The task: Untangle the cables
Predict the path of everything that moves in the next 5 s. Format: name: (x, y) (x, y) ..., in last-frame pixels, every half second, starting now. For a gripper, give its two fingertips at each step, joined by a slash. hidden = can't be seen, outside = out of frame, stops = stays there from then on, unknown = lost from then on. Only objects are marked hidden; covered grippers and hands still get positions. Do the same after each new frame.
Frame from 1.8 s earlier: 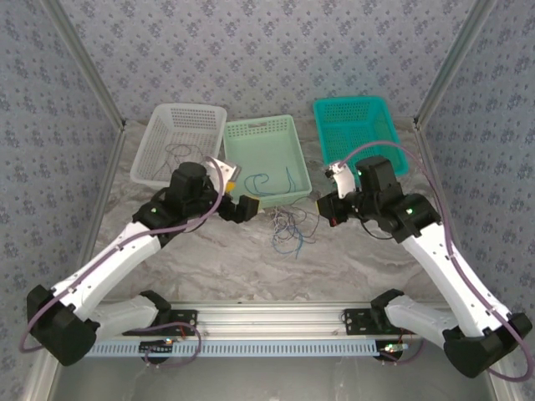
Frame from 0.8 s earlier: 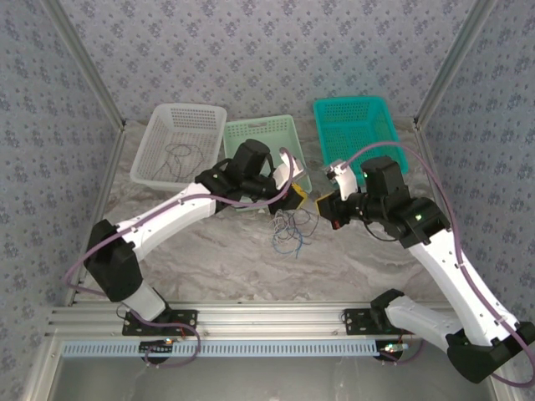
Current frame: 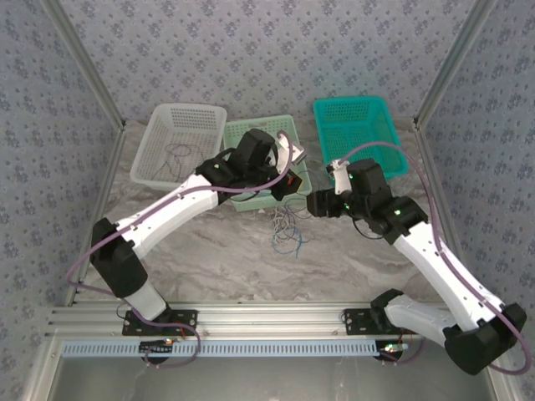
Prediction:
thin black cable: (299, 200) (298, 195) (308, 189) (259, 175) (205, 162) (191, 127) (169, 132) (181, 149) (183, 155) stops
robot's left gripper: (301, 182)/(301, 182) (297, 179)/(297, 179) (284, 171)/(284, 171) (244, 151)/(244, 151) (200, 129)/(200, 129) (167, 100)/(167, 100) (161, 102)/(161, 102) (164, 120)/(165, 120) (167, 159)/(191, 151) (178, 153)/(207, 152) (204, 181)/(232, 188)
robot's right gripper: (309, 200)/(327, 196) (328, 193)/(338, 193) (347, 190)/(355, 190) (361, 189)/(365, 189) (347, 180)/(362, 179) (330, 196)/(350, 194) (329, 203)/(349, 201) (324, 212)/(344, 210) (310, 230)/(329, 228) (305, 233)/(321, 233) (306, 231)/(318, 231)

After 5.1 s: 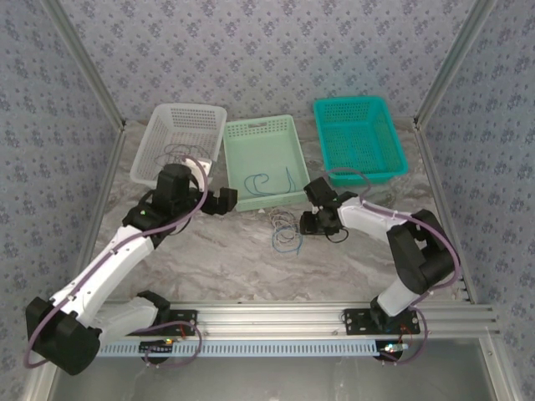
white cable: (287, 226) (287, 226) (287, 226) (287, 226) (287, 226) (287, 226) (287, 226) (287, 226) (289, 226) (295, 226) (312, 216)
white cable: (284, 226) (284, 226) (284, 226) (284, 226) (284, 226) (284, 226) (284, 226) (284, 226) (285, 226) (287, 226) (296, 227)
blue cable: (288, 238) (288, 238) (288, 238) (288, 238) (288, 238) (288, 238) (288, 238) (288, 238) (289, 238) (292, 236) (302, 234)
thin black cable: (285, 225) (285, 225) (285, 225) (285, 225) (285, 225) (285, 225) (285, 225) (285, 225) (286, 225) (287, 226) (298, 228)
robot's left gripper: (206, 184)/(234, 191) (216, 191)/(243, 201) (215, 193)/(242, 202) (217, 193)/(244, 202) (228, 195)/(253, 205) (228, 194)/(253, 204) (226, 197)/(252, 207) (223, 197)/(249, 207) (222, 196)/(249, 206) (223, 197)/(249, 207) (258, 197)/(279, 218)
robot's right gripper: (305, 229)/(318, 229) (303, 227)/(316, 227) (311, 227)/(313, 227) (323, 222)/(323, 222) (331, 227)/(332, 227) (329, 230)/(338, 230) (316, 230)/(330, 229) (314, 232)/(325, 230) (323, 230)/(323, 230) (330, 214)/(331, 214) (334, 201)/(335, 201)

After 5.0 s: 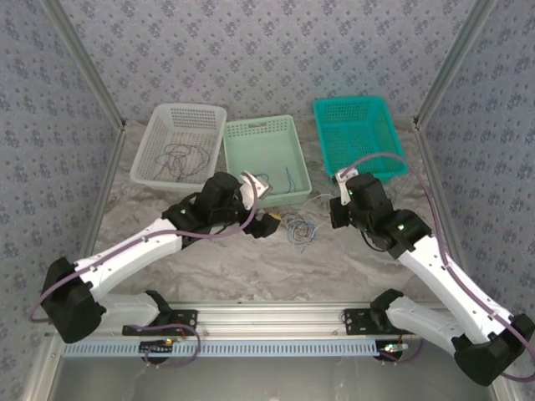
white cable: (312, 216) (315, 216) (316, 205) (318, 193) (318, 182) (318, 174) (318, 167) (317, 155) (314, 135) (310, 130) (298, 123)
white cable: (296, 227) (301, 231) (300, 230) (300, 228) (299, 227) (299, 228) (298, 229) (300, 230) (307, 232) (303, 234) (299, 235)
blue cable: (302, 234) (304, 236) (305, 236) (307, 236) (307, 236) (304, 237) (301, 237) (301, 237) (313, 238) (319, 239) (317, 238)
robot's left gripper: (258, 197)/(278, 218) (294, 196)/(306, 220) (312, 204)/(316, 216) (315, 198)/(315, 198) (313, 173)/(313, 173) (316, 156)/(316, 156) (316, 160)/(316, 160) (322, 148)/(322, 148) (317, 125)/(317, 125) (322, 122)/(322, 122) (303, 115)/(303, 115)
robot's right gripper: (334, 201)/(335, 201) (333, 204)/(333, 204) (334, 204)/(334, 204) (339, 204)/(365, 196) (327, 211)/(353, 200) (298, 210)/(324, 198) (294, 197)/(318, 188) (289, 208)/(304, 203) (297, 214)/(312, 209) (295, 208)/(304, 205) (298, 197)/(312, 193)

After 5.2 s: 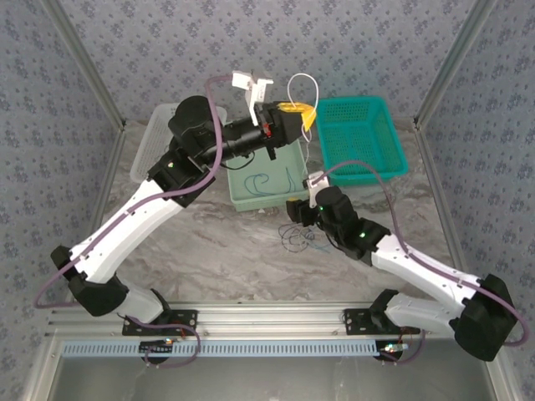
white cable: (304, 123) (308, 124) (333, 112) (337, 111) (336, 109) (340, 131) (357, 156) (361, 161) stops
robot's left gripper: (314, 112)/(314, 112) (319, 109)/(319, 109) (329, 90)/(329, 90) (335, 82)/(335, 82) (331, 84)/(331, 84) (331, 110)/(332, 110) (326, 129)/(333, 127) (310, 120)/(326, 122) (263, 149)/(281, 152) (245, 186)/(265, 196) (238, 208)/(259, 216)
robot's right gripper: (290, 200)/(309, 194) (293, 200)/(296, 199) (329, 195)/(360, 194) (363, 193)/(392, 201) (365, 195)/(391, 205) (362, 185)/(386, 194) (354, 179)/(379, 185) (355, 179)/(381, 185) (350, 181)/(375, 185) (328, 222)/(350, 223) (323, 249)/(344, 245)

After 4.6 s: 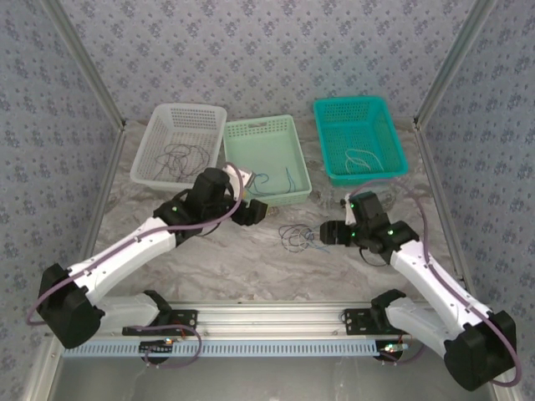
white cable: (298, 239) (299, 239) (299, 239) (302, 238) (307, 236) (313, 234) (320, 213) (319, 207) (318, 204) (318, 201) (319, 199)
thin black cable: (295, 236) (295, 236) (295, 236) (297, 237) (302, 238) (308, 239) (316, 236) stops
robot's left gripper: (245, 195)/(264, 205) (237, 210)/(258, 218) (231, 210)/(253, 217) (230, 211)/(252, 218) (228, 210)/(251, 217) (233, 210)/(254, 217) (254, 208)/(273, 219) (285, 208)/(301, 223) (307, 196)/(320, 209) (314, 204)/(326, 217) (308, 205)/(321, 219)
robot's right gripper: (324, 232)/(345, 233) (323, 249)/(344, 243) (315, 240)/(333, 225) (314, 236)/(327, 221) (315, 228)/(317, 226) (318, 213)/(320, 212) (326, 193)/(329, 191) (321, 188)/(323, 187) (317, 184)/(319, 183) (320, 179)/(322, 178) (324, 177)/(326, 177)

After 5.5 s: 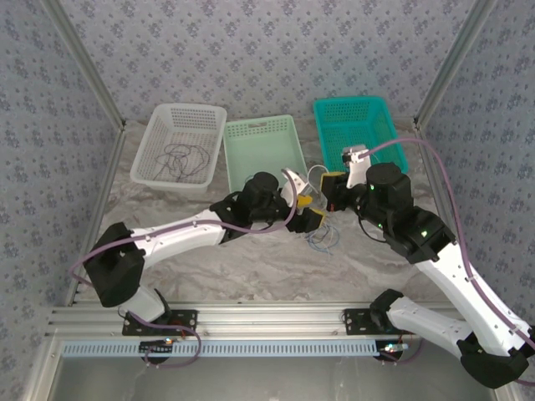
white cable: (319, 197) (318, 196) (324, 179) (341, 162) (339, 165) (333, 167) (339, 151) (345, 134) (347, 139) (347, 148) (348, 157)
robot's left gripper: (312, 202)/(324, 216) (314, 201)/(324, 209) (312, 210)/(322, 217) (305, 218)/(315, 225) (303, 219)/(313, 226) (319, 208)/(330, 220) (325, 214)/(334, 221) (316, 229)/(323, 234) (301, 221)/(312, 230) (262, 211)/(281, 221) (253, 214)/(272, 225)
robot's right gripper: (323, 177)/(324, 177) (320, 175)/(320, 175) (335, 156)/(336, 156) (357, 131)/(358, 130) (354, 130)/(355, 130) (343, 137)/(344, 137) (345, 134)/(345, 134) (359, 106)/(359, 106) (360, 103)/(361, 103) (368, 105)/(369, 106) (346, 135)/(372, 138)

